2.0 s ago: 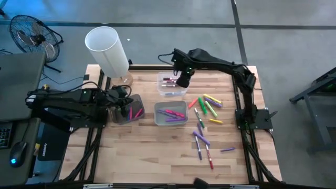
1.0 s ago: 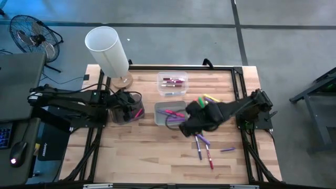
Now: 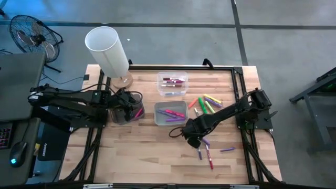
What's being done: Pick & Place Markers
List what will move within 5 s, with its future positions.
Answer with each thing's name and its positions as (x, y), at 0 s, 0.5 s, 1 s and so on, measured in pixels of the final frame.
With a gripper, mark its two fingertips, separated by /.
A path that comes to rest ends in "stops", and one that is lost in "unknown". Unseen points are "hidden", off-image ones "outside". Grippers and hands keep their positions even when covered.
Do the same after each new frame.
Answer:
purple highlighter: (201, 138) (201, 137) (201, 135) (202, 133) hidden hidden hidden (176, 122) stops
robot's right gripper: (199, 135)/(200, 132) (194, 134)/(195, 130) (193, 132)/(194, 129) (193, 130)/(194, 128) (190, 103)/(191, 102) (168, 94)/(169, 92) (166, 107)/(167, 105) (173, 110)/(176, 107) (188, 110)/(188, 110) (174, 101)/(174, 101) (203, 94)/(205, 92)

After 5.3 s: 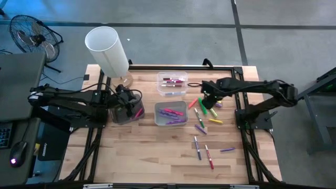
yellow highlighter: (212, 98) (212, 98) (208, 97) (196, 93) (185, 89) (170, 112) (167, 119) stops
robot's left gripper: (136, 97)/(138, 101) (139, 97)/(141, 102) (139, 97)/(141, 101) (139, 97)/(141, 102) (139, 100)/(141, 105) (139, 101)/(140, 106) (138, 105)/(139, 110) (137, 105)/(138, 110) (137, 105)/(138, 110) (135, 108)/(136, 113) (136, 108)/(136, 114)
robot's right gripper: (211, 99)/(214, 96) (214, 101)/(217, 98) (217, 101)/(219, 99) (219, 93)/(220, 92) (193, 90)/(195, 89) (173, 114)/(175, 111) (180, 115)/(183, 111) (193, 136)/(198, 134) (205, 156)/(210, 155) (210, 159)/(214, 158) (210, 153)/(212, 153)

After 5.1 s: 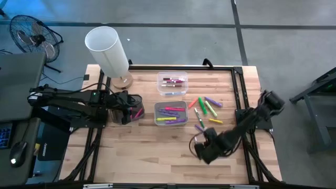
red and white marker: hidden (186, 88) (176, 81) (169, 85) (169, 88) stops
thin purple marker: (201, 129) (201, 129) (201, 129) (201, 129) hidden hidden hidden (201, 130) (197, 125) (195, 124) hidden
robot's left gripper: (137, 107)/(138, 112) (141, 101)/(142, 106) (141, 96)/(143, 101) (141, 97)/(143, 102) (143, 105)/(143, 110) (149, 114)/(149, 119) (148, 124)/(149, 130) (148, 124)/(149, 130) (149, 124)/(149, 130) stops
robot's right gripper: (209, 148)/(210, 147) (192, 98)/(192, 98) (175, 80)/(176, 80) (178, 83)/(180, 80) (190, 105)/(192, 103) (203, 128)/(204, 127) (202, 134)/(205, 130) (204, 134)/(207, 131) (205, 135)/(205, 134) (202, 135)/(203, 134) (192, 127)/(193, 123)

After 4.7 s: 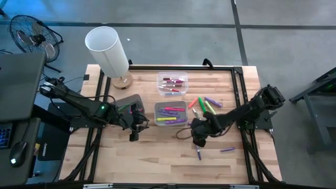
thin purple marker: (195, 124) hidden hidden (187, 112) (186, 111) (185, 110) (183, 109) (175, 110) (159, 111) (144, 113) (132, 114)
robot's left gripper: (149, 121)/(149, 127) (149, 122)/(149, 128) (150, 121)/(150, 127) (168, 112)/(169, 118) (174, 106)/(174, 112) (187, 106)/(187, 113) (188, 107)/(189, 110) (186, 103)/(187, 105) (139, 92)/(139, 93) (128, 105)/(129, 107) (127, 103)/(129, 109)
robot's right gripper: (198, 130)/(199, 129) (192, 128)/(192, 123) (198, 132)/(198, 131) (192, 119)/(192, 118) (186, 110)/(186, 109) (184, 110)/(184, 109) (184, 111)/(184, 109) (184, 113)/(185, 108) (184, 113)/(188, 106) (186, 108)/(190, 102) (187, 112)/(189, 109)

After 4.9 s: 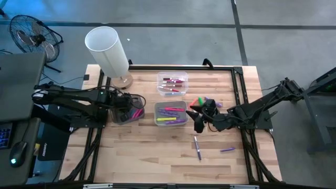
blue and white marker: (198, 148) (198, 148) (198, 148) (198, 148) (202, 130) (189, 70) (178, 71) (170, 86) stops
robot's left gripper: (127, 104)/(129, 108) (127, 103)/(129, 109) (127, 102)/(129, 108) (127, 102)/(129, 108) (130, 102)/(132, 108) (137, 87)/(141, 93) (139, 85)/(143, 90) (142, 87)/(146, 93) stops
robot's right gripper: (186, 112)/(190, 107) (178, 121)/(178, 120) (188, 140)/(191, 139) (195, 149)/(199, 148) (200, 135)/(200, 134) (192, 67)/(192, 67) (173, 73)/(173, 72) (178, 77)/(179, 73) (210, 88)/(212, 85) (214, 101)/(215, 98) (215, 105)/(216, 102)

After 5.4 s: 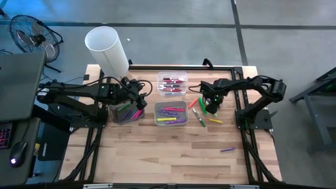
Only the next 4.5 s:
purple highlighter: (213, 102) hidden hidden hidden (173, 116) stops
robot's left gripper: (142, 87)/(146, 93) (136, 83)/(141, 88) (129, 87)/(133, 93) (130, 93)/(131, 99) (130, 93)/(131, 100) (129, 91)/(131, 97) (129, 88)/(132, 94) stops
robot's right gripper: (214, 106)/(215, 104) (221, 93)/(222, 92) (186, 99)/(187, 97) (173, 116)/(174, 112) (185, 110)/(187, 106) (201, 106)/(204, 103) (212, 113)/(216, 111) (213, 105)/(214, 105) (191, 83)/(192, 82) (175, 107)/(176, 105)

